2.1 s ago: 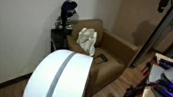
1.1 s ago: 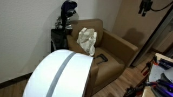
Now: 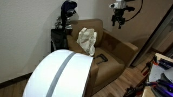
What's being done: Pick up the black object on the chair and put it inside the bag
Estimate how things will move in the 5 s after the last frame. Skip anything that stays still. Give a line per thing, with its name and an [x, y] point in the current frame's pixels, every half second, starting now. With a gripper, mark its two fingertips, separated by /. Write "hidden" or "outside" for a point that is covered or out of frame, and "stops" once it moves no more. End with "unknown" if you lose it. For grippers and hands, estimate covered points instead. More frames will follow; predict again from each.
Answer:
gripper: [114, 26]/[120, 29] [101, 40]/[106, 43] [99, 43]/[104, 46] [98, 48]/[102, 52] [99, 54]/[103, 57] [99, 55]/[103, 58] [102, 58]/[106, 61] [101, 59]/[105, 62] [102, 60]/[104, 62] [103, 61]/[103, 61] [103, 58]/[103, 58]

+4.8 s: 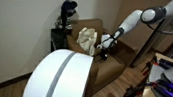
black U-lock: [98, 58] [98, 54] [98, 50] [98, 46] [103, 40] [106, 34] [106, 30] [102, 28] [97, 26] [91, 33] [89, 40]
gripper: [103, 60]/[103, 60] [102, 53]/[102, 54] [100, 48]/[100, 48] [102, 43]/[102, 43] [106, 36]/[106, 37] [111, 27]/[112, 27] [112, 27]/[112, 27] [109, 21]/[109, 21] [102, 15]/[102, 15] [93, 26]/[94, 26] [91, 32]/[91, 33]

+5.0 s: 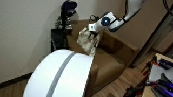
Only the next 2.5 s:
cream canvas tote bag: [88, 42] [88, 42] [91, 45] stops
gripper: [91, 32]/[91, 33] [90, 35]/[93, 37] [92, 33]/[99, 37] [103, 30]/[110, 32] [105, 32]/[110, 35] unknown

